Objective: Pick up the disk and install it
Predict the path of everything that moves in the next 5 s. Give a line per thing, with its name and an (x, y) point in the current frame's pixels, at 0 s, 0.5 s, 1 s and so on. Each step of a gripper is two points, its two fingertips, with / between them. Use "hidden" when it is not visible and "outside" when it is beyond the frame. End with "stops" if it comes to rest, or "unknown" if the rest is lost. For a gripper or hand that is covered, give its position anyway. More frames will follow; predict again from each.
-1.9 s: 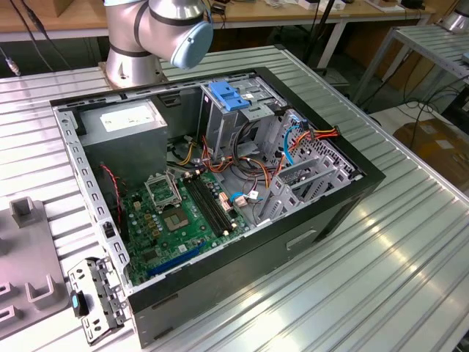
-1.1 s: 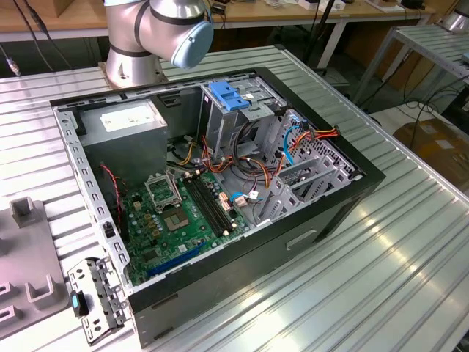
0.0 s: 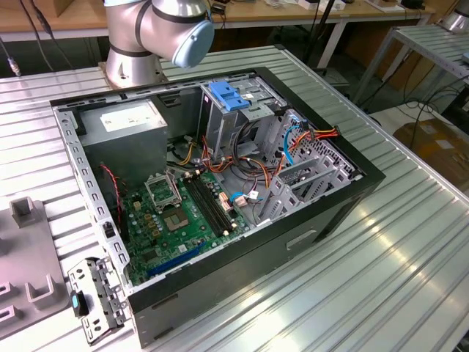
hard disk in blue caddy: hidden hidden (4, 94) (7, 84) (10, 77) (16, 65) (22, 59) (27, 56) stops

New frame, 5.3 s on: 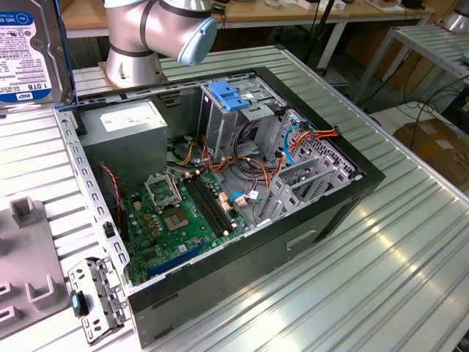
hard disk in blue caddy: (29, 55) (32, 56) (35, 56) (44, 55) (59, 53) (71, 52) (81, 51) (90, 50) (97, 50) (101, 50) (102, 50)
gripper: outside outside outside outside (11, 17)/(15, 30) (27, 16)/(32, 30) (39, 16)/(44, 29) (50, 16)/(56, 29) (62, 16)/(68, 28) stops

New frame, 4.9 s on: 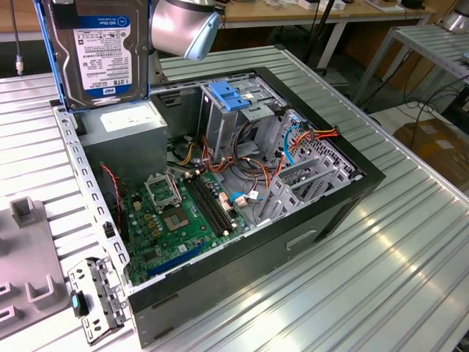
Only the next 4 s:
hard disk in blue caddy: (102, 50) (103, 50) (106, 52) (112, 56) (126, 55) (138, 54) (145, 53) (152, 53) (160, 52)
gripper: (63, 16)/(69, 28) (63, 16)/(69, 28) (66, 19)/(72, 32) (74, 22)/(80, 35) (89, 21)/(96, 34) (107, 21)/(115, 33) (122, 21)/(130, 33) (133, 21)/(141, 32) (134, 21)/(143, 32)

